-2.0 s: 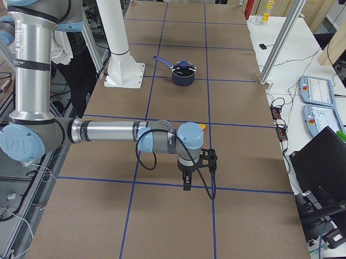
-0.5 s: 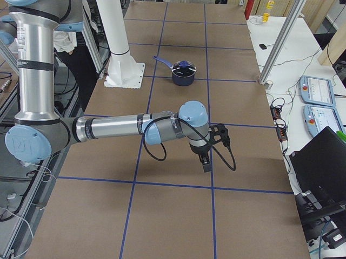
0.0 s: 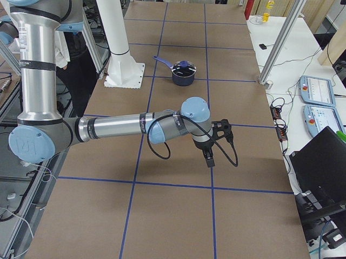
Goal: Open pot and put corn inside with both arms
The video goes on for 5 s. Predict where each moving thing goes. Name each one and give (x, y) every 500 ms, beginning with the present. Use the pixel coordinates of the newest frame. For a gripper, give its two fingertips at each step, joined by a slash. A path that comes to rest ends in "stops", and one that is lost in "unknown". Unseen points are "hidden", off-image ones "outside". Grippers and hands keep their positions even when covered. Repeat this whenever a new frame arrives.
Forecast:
glass lid with blue knob: (184, 68) (184, 68) (184, 68) (184, 68) (184, 68) (184, 68) (184, 66) (185, 62) (186, 58) (190, 45) (194, 27)
robot's left gripper: outside outside/(201, 3) (202, 18)/(201, 22) (192, 35)/(193, 41) (183, 50)/(184, 57) (183, 60)/(184, 68) (183, 62)/(184, 70) (182, 65)/(183, 70) (184, 59)/(184, 64) (191, 39)/(190, 44) (194, 23)/(191, 27)
robot's right gripper: (206, 146)/(211, 164) (207, 133)/(210, 150) (204, 126)/(205, 141) (201, 125)/(202, 139) stops

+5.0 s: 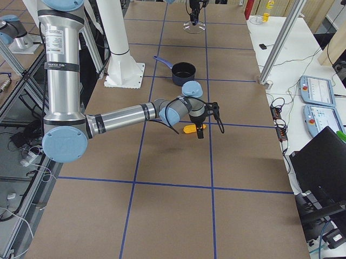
glass lid with blue knob: (194, 27) (190, 25) (189, 28) (190, 31) stops
yellow corn cob: (195, 128) (195, 128) (195, 128) (195, 128) (195, 128) (195, 128) (195, 128) (195, 128) (195, 128) (195, 125) (202, 104)
robot's left gripper: (194, 24)/(191, 28) (190, 23)/(186, 26) (189, 26)/(185, 29) (190, 28)/(187, 31) (192, 27)/(187, 31) (198, 8)/(193, 13) outside outside stops
robot's right gripper: (200, 124)/(201, 138) (200, 124)/(202, 138) (200, 124)/(202, 138) (200, 124)/(202, 138) (200, 124)/(202, 138) (200, 123)/(201, 137) (198, 120)/(201, 133) (193, 120)/(196, 132) (189, 122)/(192, 133) (190, 125)/(192, 130) (199, 106)/(200, 111)

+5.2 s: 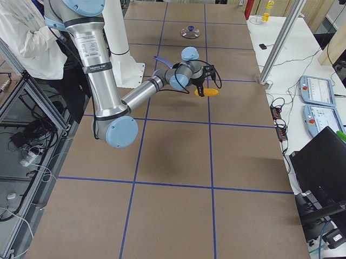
yellow corn cob: (207, 92) (197, 72) (190, 73) (184, 75) stops
robot's right gripper: (202, 91)/(203, 96) (193, 70)/(193, 75) (184, 67)/(184, 71) (193, 62)/(193, 71) (222, 76)/(225, 86) (234, 120)/(241, 133) (210, 154)/(215, 171) (204, 159)/(208, 177) stops

